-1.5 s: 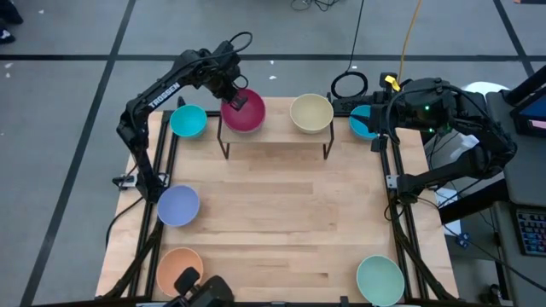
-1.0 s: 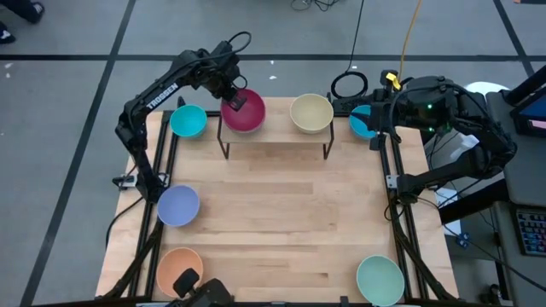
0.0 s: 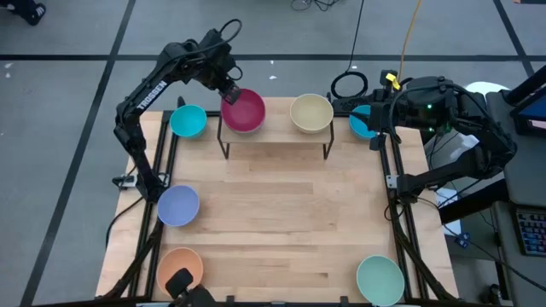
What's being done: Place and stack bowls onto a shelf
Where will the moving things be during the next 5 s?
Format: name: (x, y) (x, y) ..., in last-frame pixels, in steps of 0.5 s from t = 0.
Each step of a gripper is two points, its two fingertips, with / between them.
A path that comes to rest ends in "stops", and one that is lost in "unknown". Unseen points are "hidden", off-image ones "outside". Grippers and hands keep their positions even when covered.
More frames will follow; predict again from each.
robot's left gripper: (226, 83)/(232, 89) (228, 77)/(234, 83) (232, 84)/(237, 90) (233, 79)/(238, 86) (233, 97)/(238, 106) (241, 123)/(243, 133) (244, 144)/(246, 153) (244, 148)/(246, 158) stops
robot's right gripper: (349, 111)/(351, 101) (349, 111)/(351, 101) (349, 111)/(351, 101) (350, 111)/(351, 101) (363, 122)/(365, 113) (361, 163)/(360, 155) (373, 202)/(369, 195) (380, 236)/(376, 229) (374, 256)/(370, 249) (373, 263)/(369, 256) (369, 261)/(366, 254)

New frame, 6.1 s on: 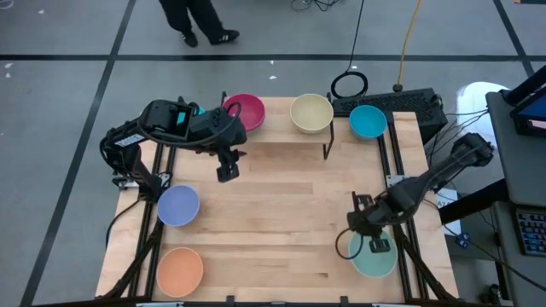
mint green bowl: (373, 252) (356, 199) (336, 147) (320, 107) (319, 107) (319, 107) (317, 108) (314, 110) stops
robot's left gripper: (244, 143)/(246, 154) (243, 136)/(246, 147) (240, 121)/(244, 131) (236, 111)/(241, 120) stops
robot's right gripper: (360, 234)/(360, 234) (352, 177)/(352, 177) (331, 120)/(331, 120) (321, 83)/(321, 83) (317, 86)/(317, 86) (315, 90)/(315, 90) (315, 90)/(315, 89) (313, 90)/(314, 87) (306, 78)/(307, 75) (302, 84)/(302, 84) (312, 73)/(312, 73)

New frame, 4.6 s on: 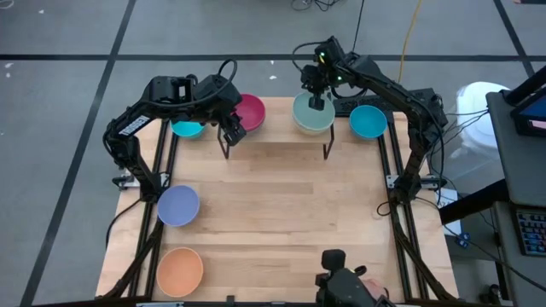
blue bowl: (368, 122) (368, 122) (368, 122) (368, 122) (368, 122) (368, 122) (368, 122) (369, 121) (369, 120) (381, 106) (380, 80)
robot's right gripper: (302, 86)/(302, 86) (318, 76)/(318, 76) (361, 98)/(361, 97) (363, 107)/(366, 102) (368, 112)/(372, 109) (366, 129)/(369, 126) (364, 135)/(366, 132) (361, 136)/(363, 132) (359, 137)/(360, 136) (369, 123)/(369, 123) (374, 92)/(374, 92)

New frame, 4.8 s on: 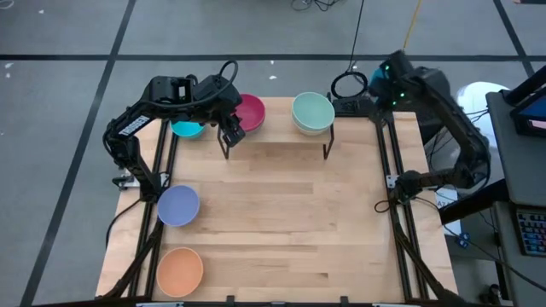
blue bowl: (391, 84) (363, 73) (345, 86) (327, 99) (317, 107) stops
robot's left gripper: (236, 111)/(241, 120) (236, 111)/(241, 120) (236, 111)/(241, 120) (236, 111)/(241, 120) (236, 111)/(241, 120) (236, 111)/(241, 120) (236, 111)/(241, 120) (238, 121)/(243, 129) (212, 146)/(216, 151) (183, 179)/(186, 183) (176, 196)/(182, 201)
robot's right gripper: (376, 104)/(376, 104) (355, 96)/(355, 96) (326, 122)/(326, 122) (319, 131)/(319, 131) (319, 126)/(319, 126) (318, 129)/(318, 126) (320, 129)/(319, 122) (334, 116)/(334, 108) (352, 108)/(354, 100) stops

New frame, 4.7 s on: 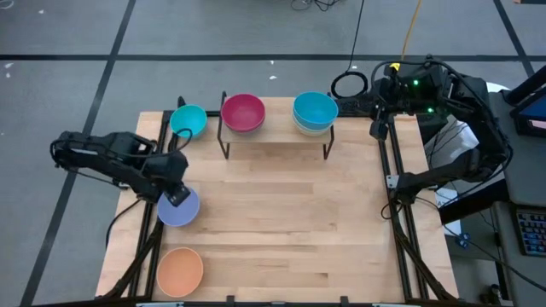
lavender bowl: (178, 206) (178, 206) (178, 206) (178, 206) (179, 206) (180, 206) (179, 205) (180, 197) (195, 170) (210, 143) (225, 116)
robot's left gripper: (179, 190)/(183, 194) (183, 200)/(188, 205) (187, 205)/(192, 210) (191, 208)/(196, 212) (197, 209)/(201, 213) (196, 214)/(201, 218) (196, 211)/(200, 216) (194, 212)/(195, 212) (191, 191)/(191, 191) (212, 167)/(212, 167) (221, 136)/(220, 136)

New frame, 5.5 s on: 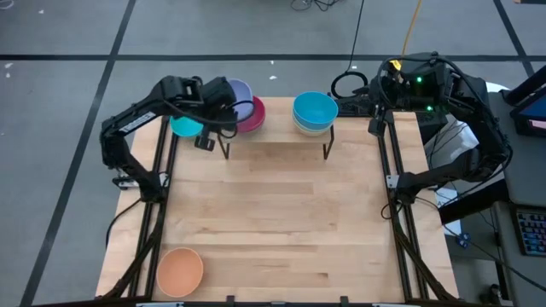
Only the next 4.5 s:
lavender bowl: (230, 101) (235, 102) (241, 109) (242, 104) (240, 103) (241, 106) stops
robot's left gripper: (224, 125)/(224, 125) (229, 126)/(228, 127) (235, 131)/(234, 133) (239, 122)/(239, 124) stops

